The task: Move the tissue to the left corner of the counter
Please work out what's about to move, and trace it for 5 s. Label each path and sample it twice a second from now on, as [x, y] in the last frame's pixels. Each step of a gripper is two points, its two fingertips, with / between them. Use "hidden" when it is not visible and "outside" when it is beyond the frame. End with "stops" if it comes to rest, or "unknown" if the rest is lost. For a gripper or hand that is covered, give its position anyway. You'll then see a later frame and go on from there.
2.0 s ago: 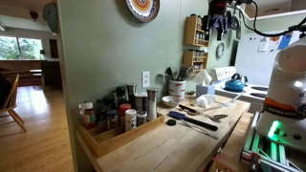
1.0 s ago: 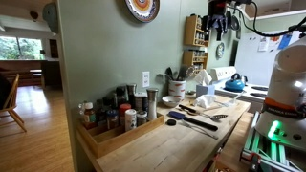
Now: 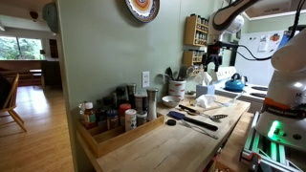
gripper: [216, 72]/[206, 72] [221, 78]/[213, 79] [223, 84]/[215, 85] [223, 85]/[216, 86] [224, 90]/[219, 92] [220, 95]/[215, 96] [219, 98]/[214, 99] [222, 100]/[218, 101] [224, 100]/[220, 101] [225, 98]/[220, 98] [223, 98]/[218, 97]

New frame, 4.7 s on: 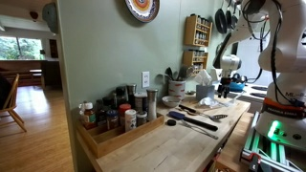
loose white tissue: [207, 102] [208, 102] [209, 103] [209, 103] [209, 104] [209, 104] [209, 102] [206, 96] [203, 92] [202, 89] [202, 86]
gripper: [225, 98]/[220, 98] [220, 98]/[215, 97] [216, 100]/[212, 100] [214, 102]/[214, 101] [213, 102]/[213, 102] [218, 101]/[218, 101] [218, 95]/[218, 95] [214, 84]/[214, 84] [212, 77]/[212, 77] [212, 77]/[212, 77] [211, 66]/[211, 66]

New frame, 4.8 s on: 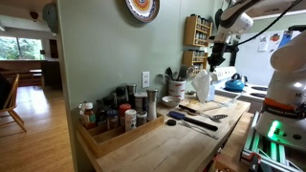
loose white tissue: [201, 86] [202, 87] [204, 88] [204, 91] [200, 97] [196, 103] [187, 108] [165, 114] [156, 128] [155, 145] [152, 152]
gripper: [211, 72]/[211, 72] [207, 60]/[208, 60] [207, 58]/[207, 59] [208, 64]/[208, 64] [207, 64]/[208, 64] [205, 72]/[206, 72] [180, 76]/[180, 76] [165, 87]/[165, 87] [157, 97]/[157, 97] [148, 100]/[154, 101] [145, 85]/[162, 89]

